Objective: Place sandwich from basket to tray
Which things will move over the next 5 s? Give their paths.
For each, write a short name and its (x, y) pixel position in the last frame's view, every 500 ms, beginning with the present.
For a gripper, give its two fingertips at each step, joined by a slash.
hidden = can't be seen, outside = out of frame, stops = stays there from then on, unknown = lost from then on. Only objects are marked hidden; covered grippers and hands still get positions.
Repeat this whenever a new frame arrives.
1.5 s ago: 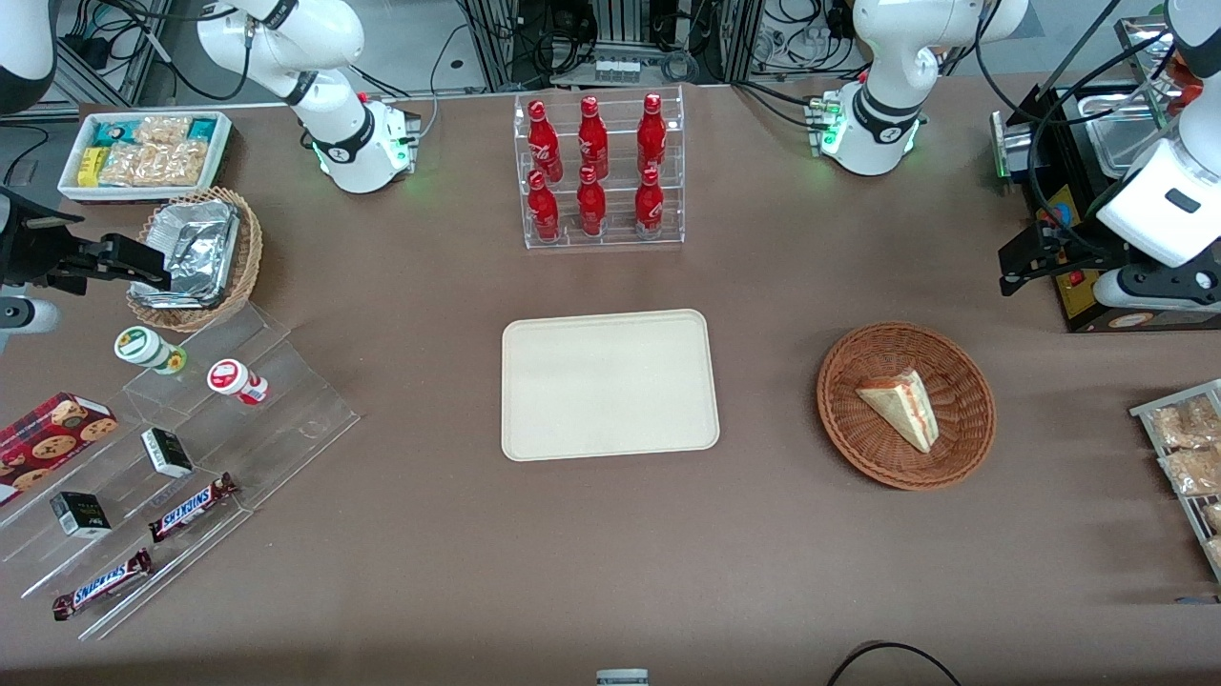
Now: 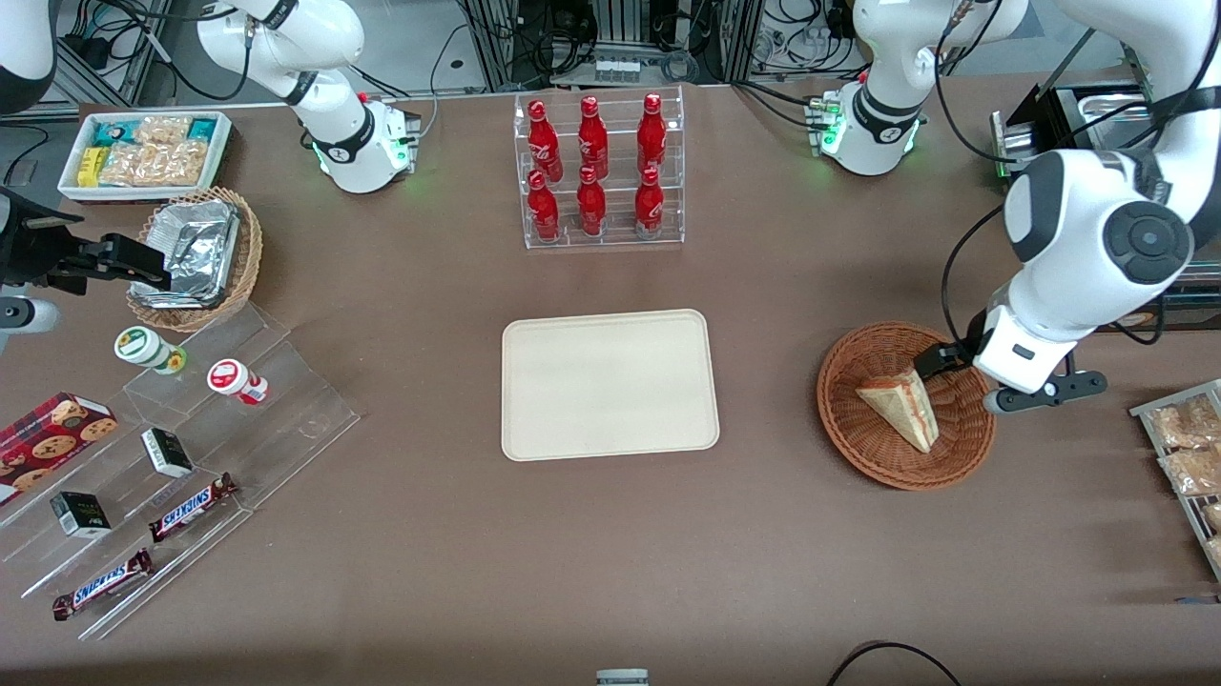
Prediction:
triangular sandwich: (902, 406) (902, 406) (902, 406) (902, 406) (902, 406) (903, 406) (908, 407) (898, 412) (803, 408) (673, 395) (618, 380)
gripper: (925, 375)/(984, 362) (909, 383)/(956, 358) (906, 389)/(949, 361) (896, 400)/(938, 373) (890, 402)/(931, 375) (884, 402)/(919, 380) (896, 399)/(909, 390) (904, 391)/(912, 386) (786, 380)/(796, 377) (651, 359)/(661, 358) (611, 358)/(620, 358)

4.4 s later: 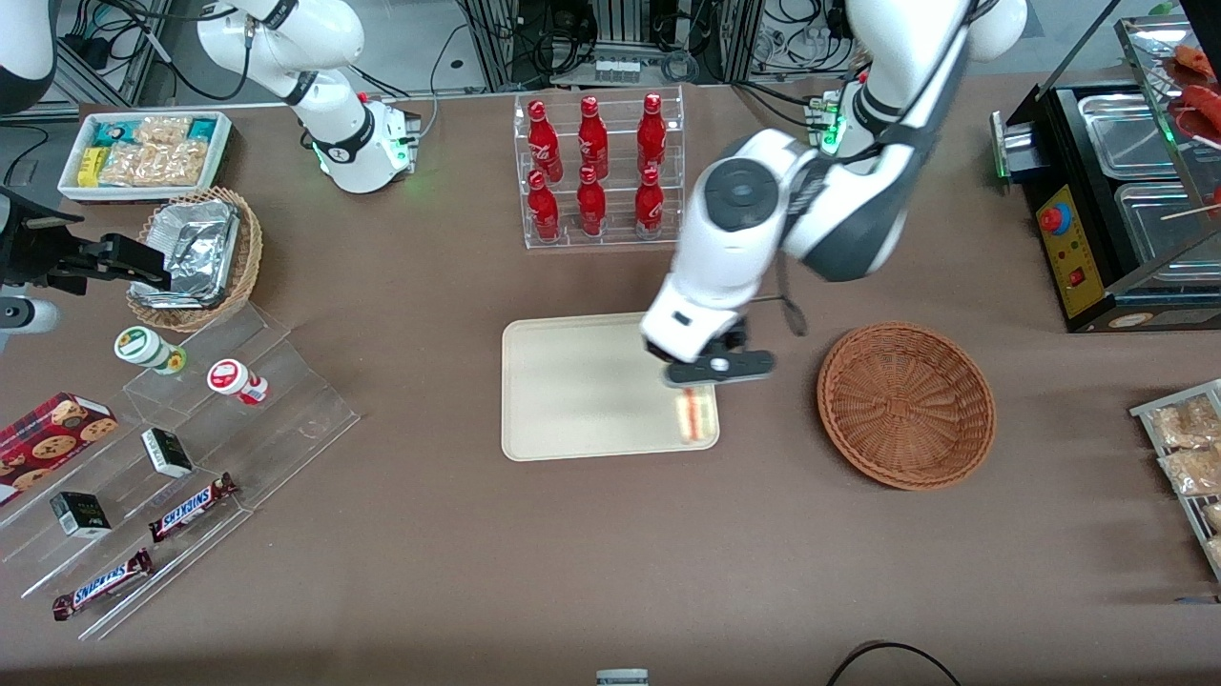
triangular sandwich: (693, 400) (621, 381) (610, 379) stops
gripper: (677, 365)/(688, 364) (613, 354)/(622, 354) (604, 359)/(613, 359) (589, 357)/(622, 359) (574, 361)/(627, 362) (634, 344)/(697, 331) (770, 329)/(841, 314) (905, 308)/(979, 302) (999, 309)/(1075, 309) (1018, 309)/(1094, 311) (1018, 311)/(1094, 309)

